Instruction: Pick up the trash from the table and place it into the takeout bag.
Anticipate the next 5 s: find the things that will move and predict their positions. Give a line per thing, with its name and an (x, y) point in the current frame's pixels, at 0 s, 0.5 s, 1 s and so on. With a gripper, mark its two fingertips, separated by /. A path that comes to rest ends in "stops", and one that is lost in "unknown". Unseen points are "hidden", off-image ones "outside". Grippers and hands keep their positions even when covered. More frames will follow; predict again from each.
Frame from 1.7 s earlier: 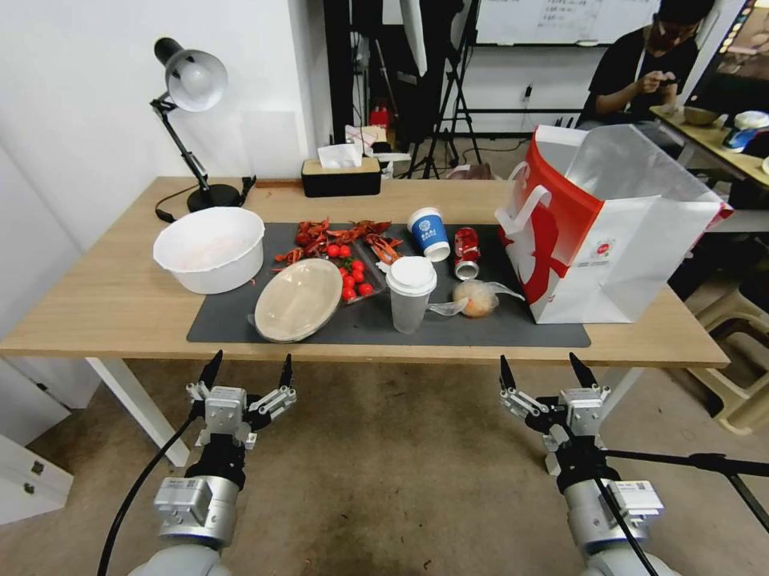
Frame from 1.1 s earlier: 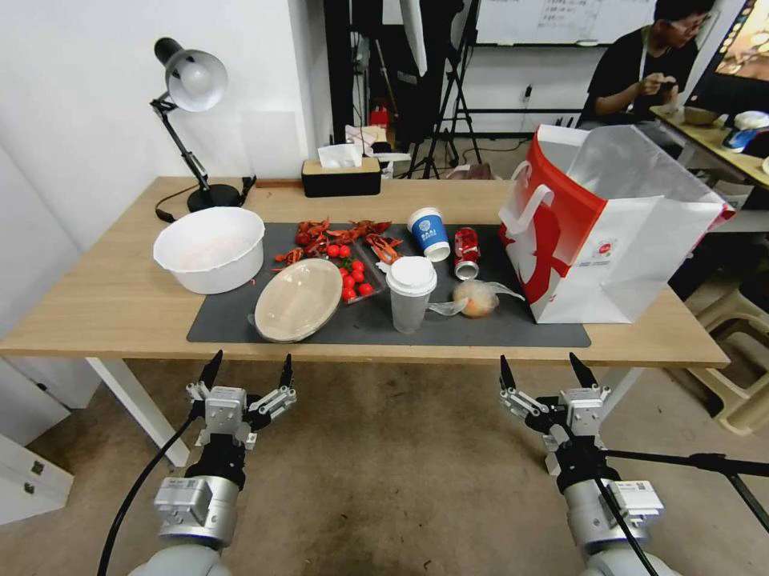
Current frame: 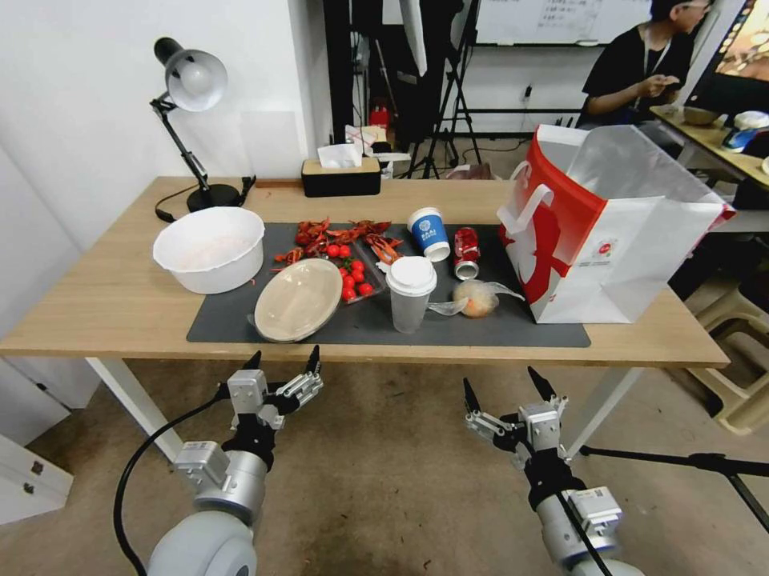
clear plastic cup with white lid: (411, 294) (411, 294) (411, 294) (411, 294) (411, 294) (419, 284) (472, 220) (575, 121) (636, 123) (634, 157) hidden
robot's left gripper: (262, 354)/(317, 348) (264, 358)/(318, 354) (260, 361)/(314, 356) (256, 364)/(310, 358) (252, 367)/(306, 360) stops
robot's right gripper: (526, 367)/(464, 379) (520, 334)/(460, 344) (480, 306)/(427, 323) (453, 292)/(405, 313) (434, 285)/(389, 307) (422, 287)/(397, 299) (489, 191)/(481, 193) (596, 94)/(596, 94) (650, 122)/(633, 119) (687, 149)/(630, 138) (701, 154)/(629, 143)

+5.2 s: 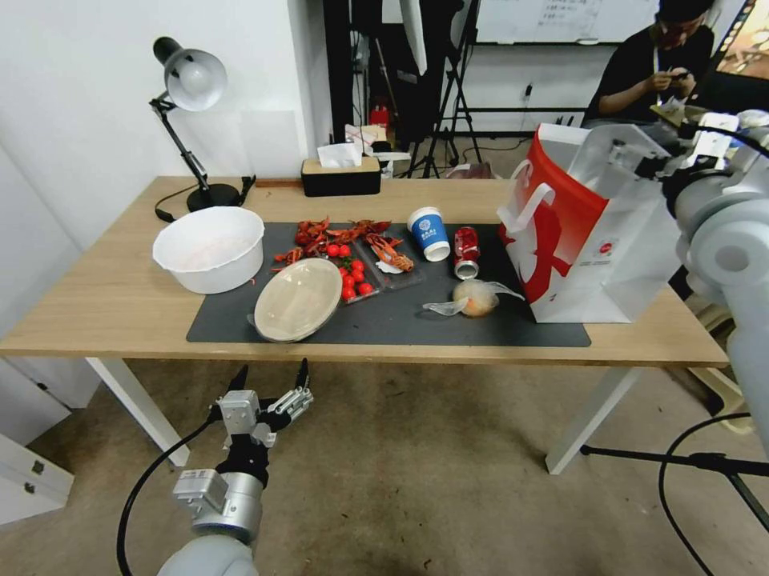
bun in clear plastic wrap: (473, 299) (473, 299) (473, 299) (473, 299) (473, 299) (473, 299) (473, 299) (473, 299) (473, 299) (480, 273) (525, 199)
robot's right gripper: (676, 139)/(608, 129) (583, 171)/(522, 182) (570, 263)/(511, 274) (577, 348)/(517, 352) (571, 368)/(512, 369) (552, 318)/(495, 322) (524, 277)/(470, 279) (506, 289)/(457, 287) (496, 295)/(461, 294) (473, 292)/(466, 292) (535, 174)/(531, 175)

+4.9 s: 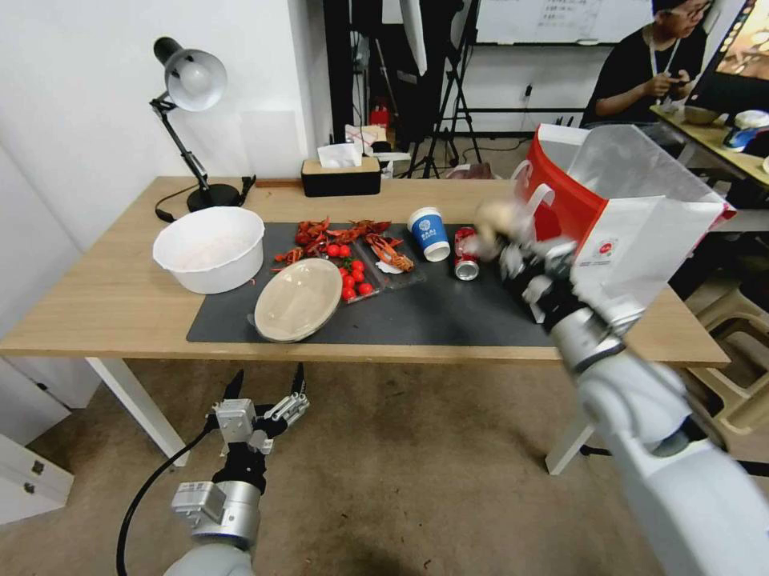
bun in clear plastic wrap: (500, 226) (624, 94) (673, 127) hidden hidden hidden hidden hidden hidden hidden hidden
robot's right gripper: (508, 211)/(505, 212) (640, 83)/(637, 84) (682, 135)/(664, 133) (699, 142)/(640, 139) (708, 143)/(631, 140) (620, 149)/(554, 157) (591, 295)/(529, 303) (594, 367)/(535, 370) (560, 330)/(503, 336) (523, 290)/(468, 294) (480, 257)/(430, 261)

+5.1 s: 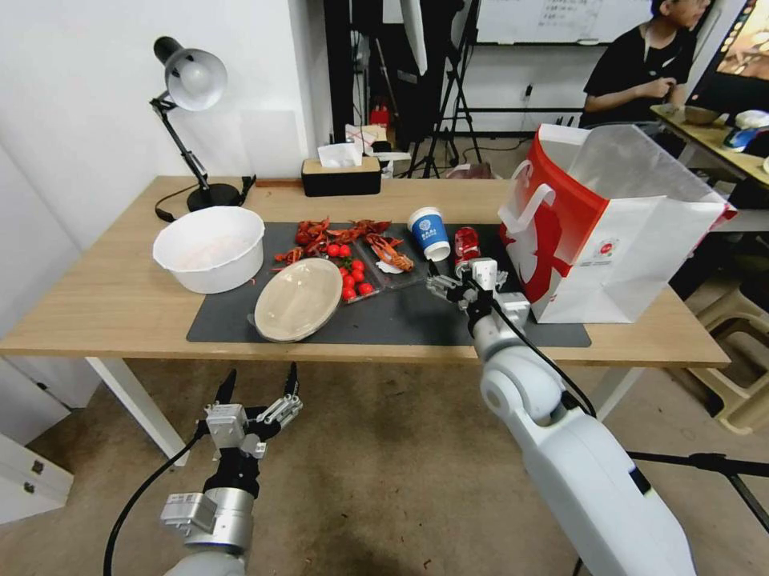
red soda can: (466, 253) (466, 253) (466, 253) (466, 253) (466, 253) (470, 253) (483, 253) (496, 264) (517, 238) (583, 187) (649, 136)
robot's right gripper: (481, 257)/(431, 260) (490, 248)/(441, 250) (490, 248)/(443, 251) (484, 257)/(440, 258) (482, 261)/(443, 262) (483, 264)/(460, 264) (502, 267)/(477, 266) (516, 286)/(489, 286) (536, 210)/(504, 215) (661, 116)/(621, 116) (703, 127)/(645, 126)

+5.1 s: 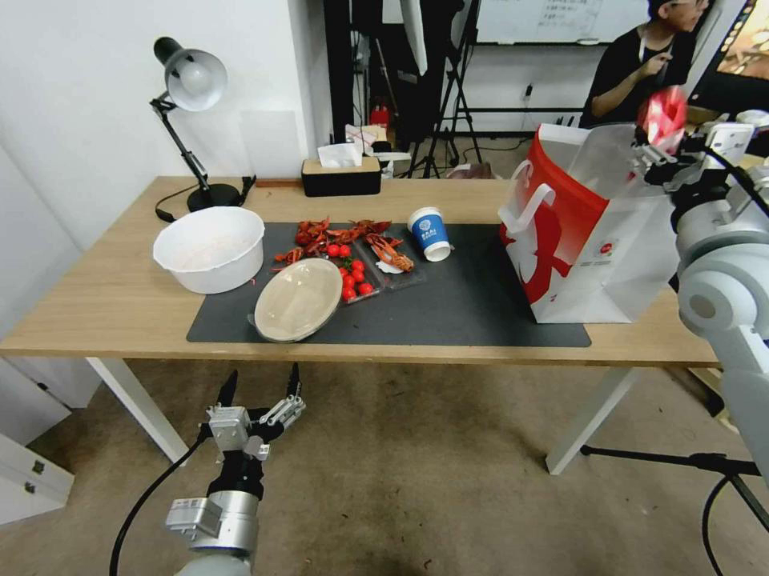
robot's right gripper: (705, 130)/(639, 129) (656, 139)/(584, 137) (565, 197)/(505, 204) (566, 264)/(507, 272) (565, 356)/(506, 360) (550, 357)/(493, 364) (503, 283)/(450, 293) (468, 252)/(420, 260) (457, 220)/(410, 227) stops

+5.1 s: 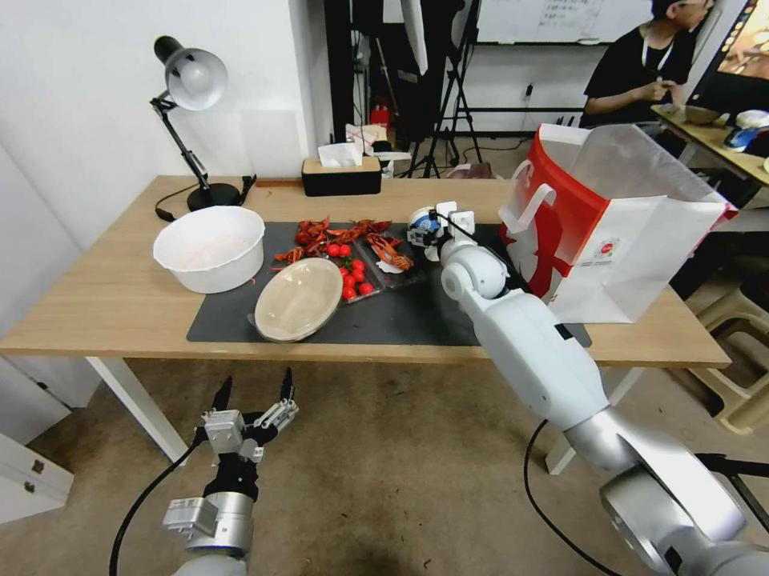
blue and white paper cup: (429, 234) (429, 234) (429, 234) (430, 233) (441, 229) (461, 222) (483, 195) (555, 117) (611, 98) hidden hidden
robot's right gripper: (454, 219)/(412, 225) (448, 227)/(407, 234) (455, 243)/(415, 250) (450, 246)/(419, 251) (454, 244)/(440, 246) (472, 233)/(467, 234) (478, 218)/(472, 220) (513, 168)/(506, 169) (621, 110)/(612, 110) (650, 137)/(605, 133) (650, 148)/(581, 144)

